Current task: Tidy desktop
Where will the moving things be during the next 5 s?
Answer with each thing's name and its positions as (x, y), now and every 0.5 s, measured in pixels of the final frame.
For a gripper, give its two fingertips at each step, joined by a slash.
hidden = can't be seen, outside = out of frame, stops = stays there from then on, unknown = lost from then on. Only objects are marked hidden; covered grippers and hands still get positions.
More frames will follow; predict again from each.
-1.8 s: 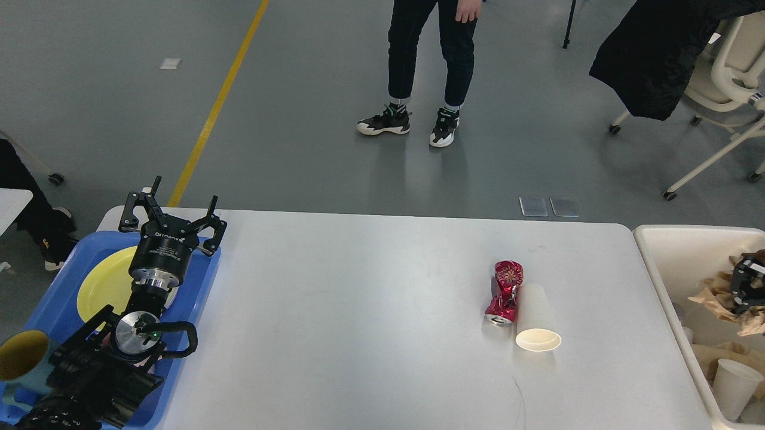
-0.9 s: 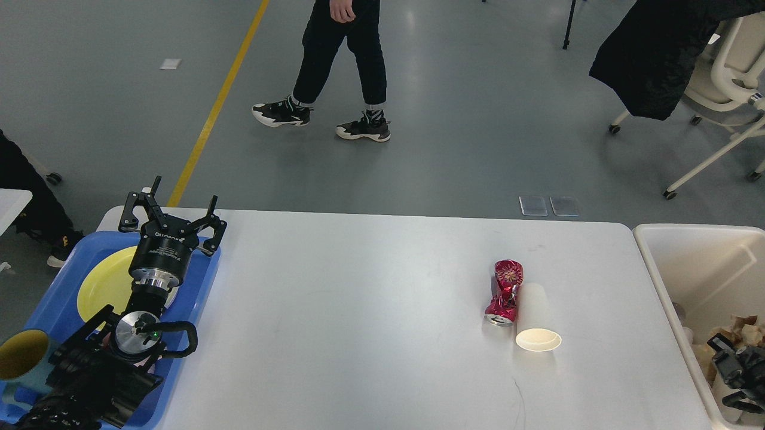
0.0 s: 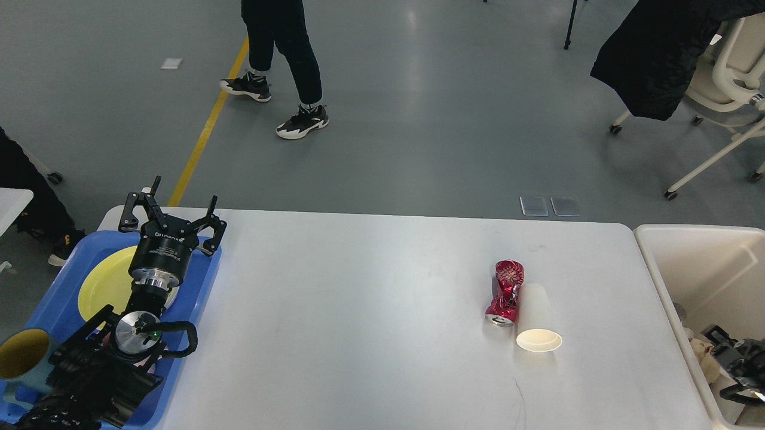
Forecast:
crushed red can: (504, 293) (504, 293) (504, 293) (504, 293) (504, 293) (504, 293) (509, 294) (515, 299) (526, 304) (518, 300) (525, 303)
white paper cup: (535, 319) (535, 319) (535, 319) (535, 319) (535, 319) (535, 319) (539, 322) (550, 325) (568, 325) (596, 298) (634, 247)
robot's right gripper: (724, 345)/outside (691, 277)/(747, 304) (594, 244)/(661, 252) (578, 238)/(647, 244) (575, 263)/(634, 274) (531, 306)/(580, 318) (527, 311)/(574, 324) (546, 326)/(558, 330) (568, 331)/(568, 331) (591, 303)/(591, 303) (628, 249)/(628, 249)

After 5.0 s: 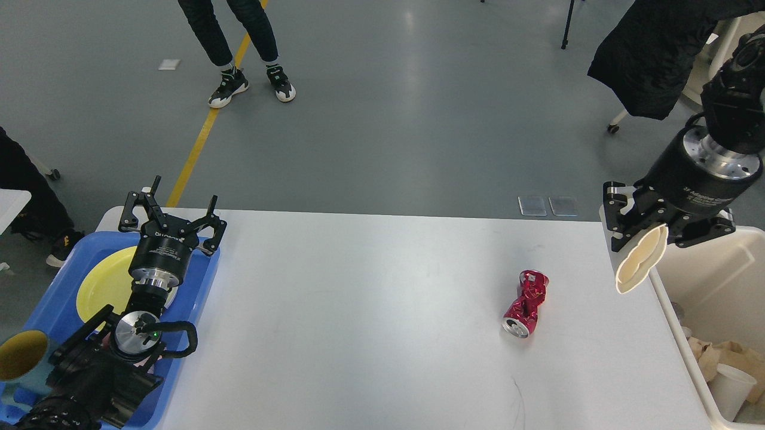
white paper cup: (633, 248) (645, 220) (753, 246) (762, 313) (754, 335) (731, 344) (723, 381) (730, 397) stops
robot's right gripper: (627, 251)/(627, 251) (641, 219)/(641, 219) outside outside (739, 339)/(747, 348) (726, 319)/outside (726, 306)/outside (695, 246)/(739, 279) (598, 220)/(653, 235) (553, 202)/(622, 209) (568, 215)/(642, 221)

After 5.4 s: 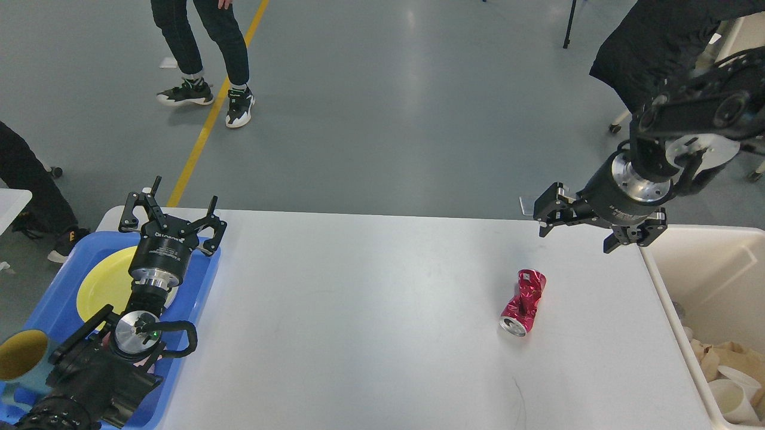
crushed red can: (524, 302) (519, 301) (520, 301) (523, 301) (533, 297) (577, 273) (620, 263) (716, 246) hidden (758, 365) (753, 367)
robot's right gripper: (545, 234)/(604, 248) (515, 287)/(560, 306) (513, 292)/(554, 314) (515, 294)/(542, 311) (528, 304)/(528, 304) (567, 290)/(567, 290) (618, 275)/(618, 275) (685, 239)/(685, 239) outside outside (747, 345)/outside

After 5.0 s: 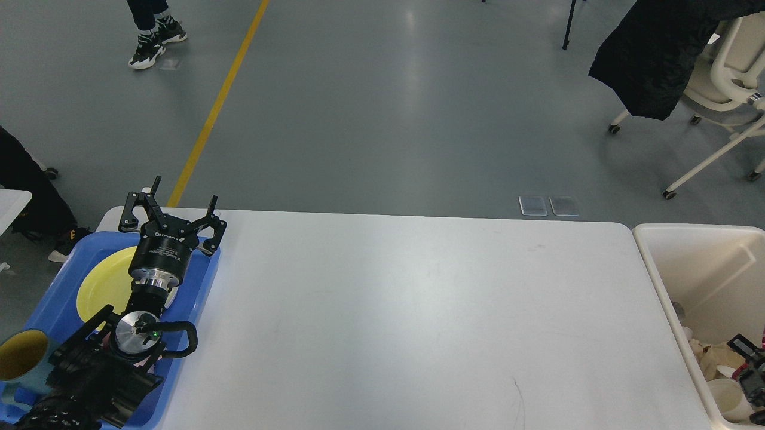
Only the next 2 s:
crushed red can: (753, 367) (727, 377) (717, 381) hidden hidden
robot's right gripper: (747, 345)/outside (743, 335)/outside (718, 232)/(702, 277) (668, 159)/(624, 192) (622, 192)/(579, 218)

